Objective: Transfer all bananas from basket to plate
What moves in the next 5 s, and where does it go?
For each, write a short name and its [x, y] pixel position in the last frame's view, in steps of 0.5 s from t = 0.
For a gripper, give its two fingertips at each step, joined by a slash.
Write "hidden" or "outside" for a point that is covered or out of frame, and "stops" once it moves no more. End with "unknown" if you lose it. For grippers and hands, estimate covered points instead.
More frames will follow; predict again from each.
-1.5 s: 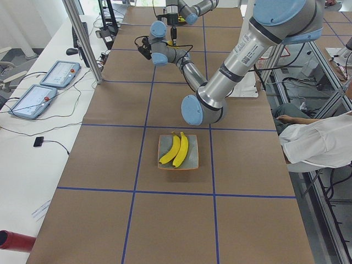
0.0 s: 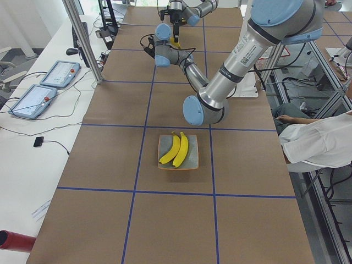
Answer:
yellow banana: [174, 44] [172, 52] [169, 60] [173, 85] [178, 113] [181, 134] [181, 140] [181, 145] [183, 150] [189, 150] [191, 150]
robot's left gripper: [160, 51]/[154, 46] [160, 52]/[155, 48] [158, 66]/[153, 62] [159, 96]/[154, 92] [174, 125]/[168, 122] [177, 150]/[170, 148] [172, 161]/[165, 159] [173, 160]/[166, 158] [181, 162]/[174, 160] [190, 158]/[183, 157] [191, 160]/[184, 159]
robot's right gripper: [176, 43]/[176, 45] [176, 42]/[176, 44] [173, 34]/[173, 38] [168, 31]/[169, 34] [165, 31]/[167, 33] [166, 31]/[167, 32] [166, 31]/[168, 32] [168, 30]/[169, 32] [168, 30]/[169, 31] [169, 29]/[171, 31] [171, 29]/[172, 30]

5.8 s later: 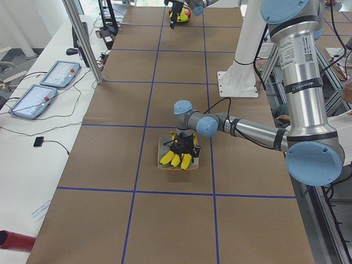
robot's left gripper: [192, 162]/[182, 160] [194, 153]/[178, 150] [178, 126]/[162, 121] [168, 102]/[154, 94] [167, 99]/[153, 91] stops
robot's right gripper: [171, 28]/[172, 29] [171, 26]/[173, 27] [172, 16]/[173, 16] [176, 11]/[175, 8] [177, 10]/[174, 5] [178, 11]/[173, 6] [180, 15]/[175, 11] [181, 14]/[175, 10] [181, 12]/[175, 8] stops

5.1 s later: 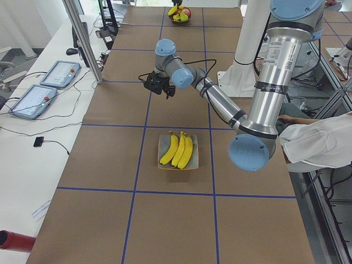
curved yellow banana: [174, 9] [167, 2] [163, 3] [171, 18] [178, 32] [182, 39] [183, 40] [183, 42] stops
robot's left gripper: [167, 98]/[153, 91] [168, 94]/[155, 86] [167, 76]/[156, 67] [166, 64]/[155, 54] [167, 59]/[157, 48] [172, 56]/[164, 44] [173, 52]/[166, 40] [174, 50]/[168, 39] [174, 49]/[168, 40] stops
robot's right gripper: [179, 9]/[177, 8] outside [169, 3]/[167, 1] [169, 21]/[168, 19] [175, 36]/[174, 35] [179, 40]/[178, 40] [179, 42]/[179, 42] [178, 42]/[177, 42] [178, 42]/[177, 42] [178, 42]/[178, 43] [179, 39]/[177, 41]

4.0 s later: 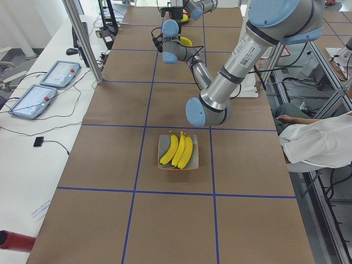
curved yellow banana: [183, 42] [183, 43] [183, 44] [176, 60] [164, 90] [164, 120] [166, 134] [167, 139] [169, 142] [171, 143] [173, 144]
robot's left gripper: [174, 49]/[168, 40] [173, 47]/[170, 41] [173, 47]/[170, 42] [169, 62]/[165, 57] [160, 93]/[155, 89] [160, 129]/[154, 127] [164, 145]/[156, 144] [164, 150]/[157, 151] [166, 153]/[158, 154] [172, 151]/[165, 152] [174, 151]/[163, 151]
robot's right gripper: [178, 42]/[177, 42] [178, 42]/[178, 43] [179, 39]/[177, 41] [177, 31]/[176, 35] [171, 25]/[172, 27] [168, 24]/[170, 25] stops

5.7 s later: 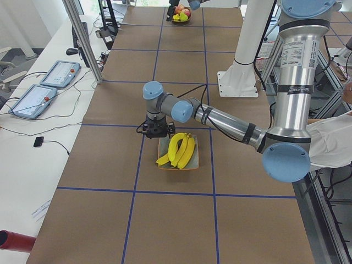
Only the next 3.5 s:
robot's left gripper: [169, 137]/[152, 138] [162, 122]/[146, 117] [156, 124]/[148, 111] [152, 147]/[156, 131] [149, 162]/[156, 146] [150, 168]/[157, 151] stops
robot's right gripper: [168, 21]/[170, 21] [168, 10]/[170, 8] [171, 6]/[171, 2] stops

